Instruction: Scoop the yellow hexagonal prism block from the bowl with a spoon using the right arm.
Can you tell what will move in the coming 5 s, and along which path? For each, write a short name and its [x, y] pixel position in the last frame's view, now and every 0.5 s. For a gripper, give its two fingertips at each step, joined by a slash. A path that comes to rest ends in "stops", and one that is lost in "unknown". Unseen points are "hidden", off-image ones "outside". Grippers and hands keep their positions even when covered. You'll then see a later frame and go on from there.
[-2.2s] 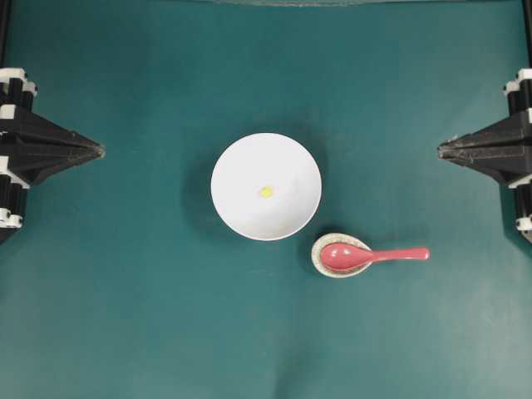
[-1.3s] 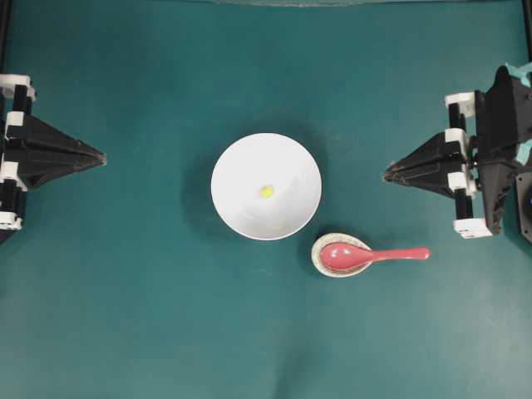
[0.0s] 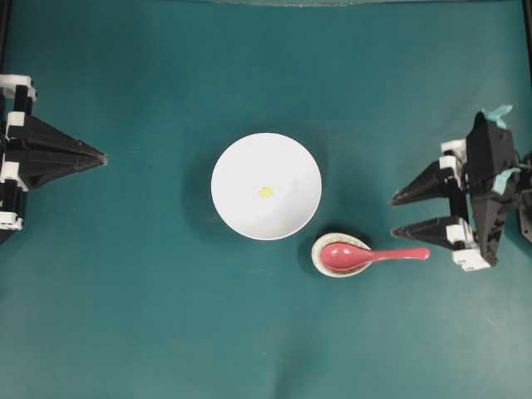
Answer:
red ceramic spoon: [371, 256] [371, 256] [371, 256] [371, 256] [371, 256] [370, 256] [369, 255] [358, 223] [331, 186] [310, 181] [304, 182]
robot's right gripper: [400, 242]/[396, 192] [397, 265]/[392, 217] [390, 279]/[385, 235] [388, 277]/[385, 234] [387, 276]/[383, 232] [387, 272]/[384, 235] [387, 267]/[384, 239] [377, 242]/[375, 212] [352, 197]/[353, 168] [334, 191]/[336, 164] [322, 193]/[326, 166]

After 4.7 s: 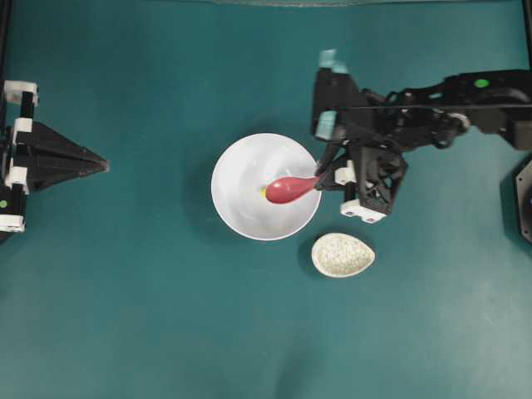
red ceramic spoon: [304, 185] [304, 181] [298, 185] [288, 184] [279, 182] [274, 185] [267, 184] [262, 182] [260, 175] [261, 172] [263, 171]
yellow hexagonal block: [266, 192] [266, 192] [262, 192] [253, 190] [244, 191] [237, 191] [230, 187] [225, 184] [213, 177] hidden hidden
robot's right gripper: [328, 194]/[329, 167] [324, 190]/[329, 164] [321, 194]/[326, 169] [304, 195]/[309, 169] [290, 189]/[295, 164] [286, 196]/[291, 170] [278, 193]/[283, 167] [271, 188]/[275, 162] [267, 182]/[271, 154] [272, 181]/[276, 153] [271, 181]/[276, 153]

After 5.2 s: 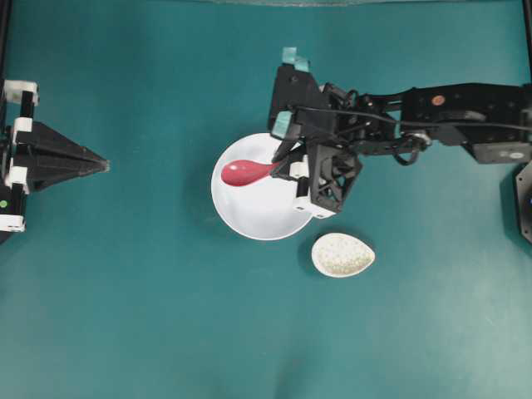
red ceramic spoon: [263, 170] [294, 165] [328, 198] [342, 219] [356, 240] [367, 256] stops
robot's right gripper: [272, 179]/[277, 151] [303, 176]/[307, 147] [341, 210]/[341, 179] [376, 259]/[373, 230] [385, 266]/[384, 239] [383, 266]/[383, 239] [384, 275]/[382, 231] [341, 227]/[339, 179] [276, 192]/[275, 144] [280, 164]/[288, 120] [290, 164]/[311, 128]

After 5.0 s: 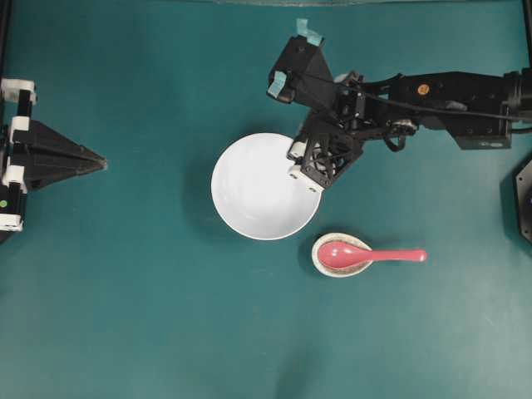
white bowl: [266, 186] [266, 186] [270, 186] [280, 187] [305, 167] [316, 158] stops
robot's right gripper: [288, 163]/[309, 127] [300, 166]/[325, 135] [303, 163]/[321, 142] [310, 153]/[322, 140] [339, 133]/[352, 122] [345, 128]/[358, 117] [343, 126]/[360, 110] [330, 122]/[356, 90] [284, 144]/[294, 96] [236, 182]/[242, 133] [219, 210]/[222, 164]

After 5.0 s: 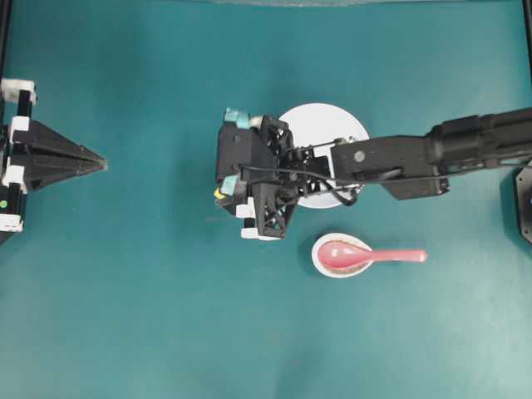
robot's right gripper: [220, 210]/[223, 163] [213, 216]/[215, 171] [220, 209]/[220, 165] [218, 210]/[215, 165] [224, 210]/[220, 167] [225, 209]/[222, 167] [225, 204]/[222, 172] [210, 200]/[207, 166] [237, 179]/[236, 143] [293, 171]/[296, 136] [295, 179]/[301, 130]

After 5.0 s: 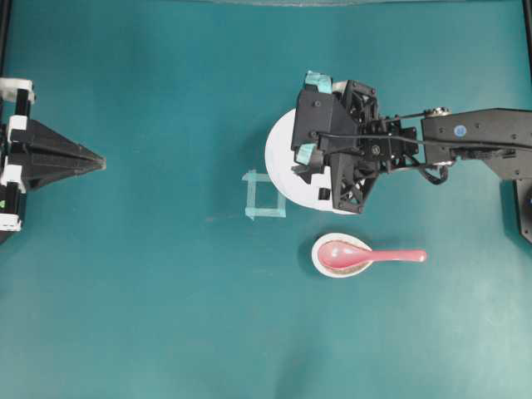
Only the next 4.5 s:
white bowl: [318, 155] [318, 155] [318, 155] [318, 155] [318, 155] [316, 155] [288, 168] [269, 180] [263, 188] [261, 187]
robot's right gripper: [294, 179]/[301, 130] [286, 202]/[293, 152] [290, 223]/[296, 176] [302, 224]/[308, 178] [304, 219]/[308, 187] [302, 216]/[304, 194] [280, 224]/[282, 203] [264, 239]/[265, 219] [261, 247]/[261, 227] [260, 245]/[261, 225]

